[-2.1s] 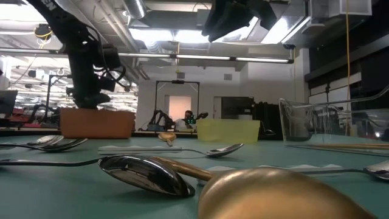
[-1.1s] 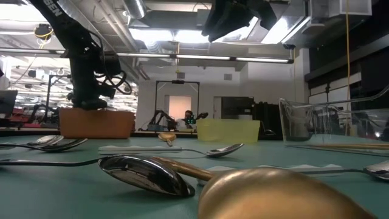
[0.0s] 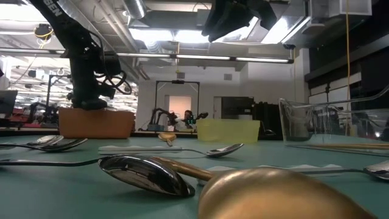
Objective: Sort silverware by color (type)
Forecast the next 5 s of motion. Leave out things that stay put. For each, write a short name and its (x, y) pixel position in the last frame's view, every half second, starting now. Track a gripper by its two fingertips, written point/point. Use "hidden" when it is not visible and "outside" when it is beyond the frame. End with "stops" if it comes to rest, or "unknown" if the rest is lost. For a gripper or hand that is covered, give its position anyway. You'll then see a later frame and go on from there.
robot's left gripper: (88, 126)/(90, 128) (88, 126)/(90, 128) (91, 116)/(93, 118) (99, 104)/(102, 105) (108, 96)/(111, 95) (115, 92)/(117, 90) (122, 86)/(123, 83) (123, 84)/(123, 80) stops
robot's right gripper: (209, 36)/(204, 32) (209, 36)/(204, 32) (209, 36)/(204, 32) (209, 36)/(205, 32) (209, 36)/(205, 33) (208, 34)/(203, 31) (204, 34)/(200, 35) (195, 56)/(192, 57) (189, 95)/(187, 96) (181, 99)/(180, 102) (168, 114)/(167, 114)

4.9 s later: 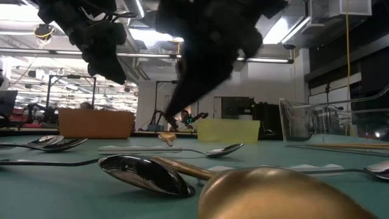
silver spoon with white handle: (171, 150) (171, 150) (169, 150) (167, 151) (165, 151) (171, 138) (178, 97) (188, 69) (203, 72) (217, 75) (231, 78)
robot's right gripper: (166, 107)/(166, 108) (170, 132)/(169, 130) (170, 136)/(169, 134) (166, 150)/(165, 150) (165, 150)/(165, 150) (167, 140)/(167, 140) (180, 96)/(180, 96) (188, 67)/(188, 67) (203, 68)/(203, 67) (224, 78)/(224, 78) (231, 80)/(231, 80)

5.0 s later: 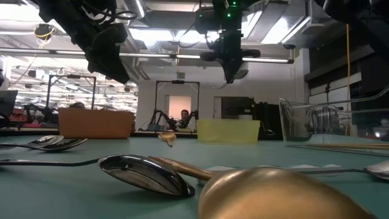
silver spoon with white handle: (231, 78) (225, 86) (220, 94) (218, 103) (220, 111) (223, 119) (225, 125) (225, 127) (226, 127) (224, 129) (219, 135)
robot's right gripper: (231, 80)/(231, 80) (236, 89)/(237, 89) (219, 103)/(219, 103) (220, 98)/(221, 98) (227, 101)/(227, 101) (228, 115)/(228, 115) (228, 119)/(229, 120) stops

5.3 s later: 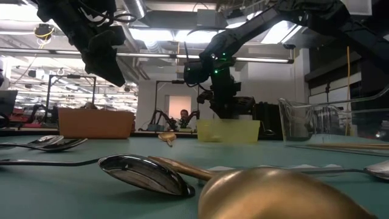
robot's right gripper: (226, 119)/(230, 120) (226, 119)/(230, 120) (225, 105)/(229, 106) (221, 77)/(225, 77) (203, 78)/(205, 76) (171, 65)/(171, 65) (167, 56)/(164, 55) (166, 66)/(162, 64) (169, 95)/(164, 93) (172, 121)/(167, 119) (170, 131)/(165, 130)

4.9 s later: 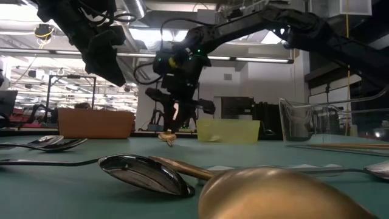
gold spoon: (168, 138) (168, 138) (169, 139) (171, 140) (175, 124) (180, 103) (186, 83) (191, 63) (200, 47) (213, 37) (226, 26)
robot's right gripper: (171, 128)/(166, 127) (172, 137)/(167, 136) (175, 139)/(169, 138) (171, 139)/(171, 139) (172, 138)/(172, 138) (175, 119)/(175, 119) (180, 74)/(180, 74) (183, 59)/(183, 59) (193, 34)/(193, 34) (210, 14)/(210, 14) (232, 16)/(232, 16)

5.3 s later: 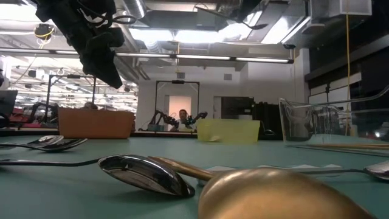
gold spoon: (233, 19) (260, 5) (284, 5) (308, 38) (333, 64) (344, 89) (356, 114) (357, 129) (359, 144) stops
robot's right gripper: (241, 20)/(241, 20) (251, 3)/(251, 3) outside (310, 34)/(310, 34) (337, 63)/(337, 63) (365, 86)/(365, 86) (370, 115)/(370, 115) (374, 139)/(374, 139) (372, 144)/(372, 143) stops

